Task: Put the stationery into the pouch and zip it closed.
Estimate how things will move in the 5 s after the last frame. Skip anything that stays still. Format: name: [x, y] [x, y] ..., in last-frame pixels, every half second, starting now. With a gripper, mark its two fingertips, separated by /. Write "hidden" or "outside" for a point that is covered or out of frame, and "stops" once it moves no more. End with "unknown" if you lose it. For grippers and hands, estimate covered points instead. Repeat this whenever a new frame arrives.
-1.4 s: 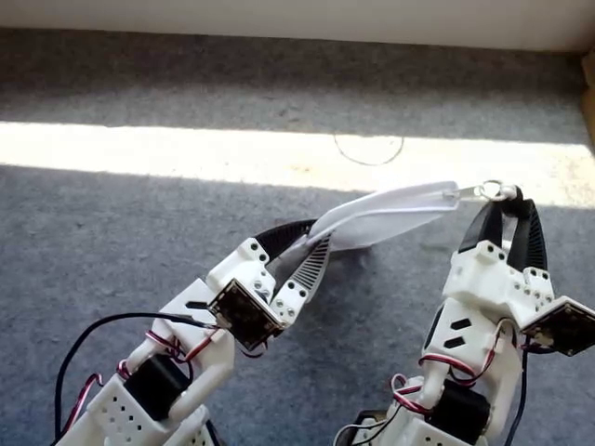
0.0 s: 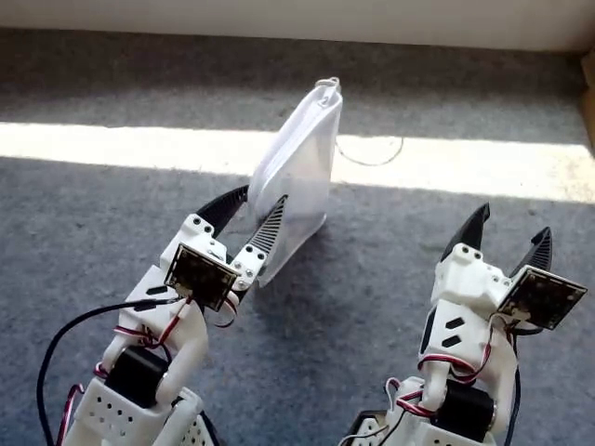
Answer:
translucent white zipper pouch: [297, 182] [258, 183] [219, 183] [210, 189] [209, 194] stops
left gripper: [255, 185]/[286, 195] [210, 178]/[240, 184] [165, 171]/[194, 173] [152, 182]/[168, 184] [151, 203]/[154, 205] [162, 244]/[167, 246] [163, 274]/[168, 275] [148, 295]/[153, 295] [147, 316]/[152, 316] [148, 317]/[153, 317] [152, 317]/[157, 317]
right gripper: [488, 203]/[549, 227] [477, 200]/[531, 218] [466, 198]/[513, 210] [444, 202]/[473, 207] [422, 216]/[433, 216] [408, 264]/[417, 264] [400, 295]/[407, 295] [398, 313]/[405, 313] stops

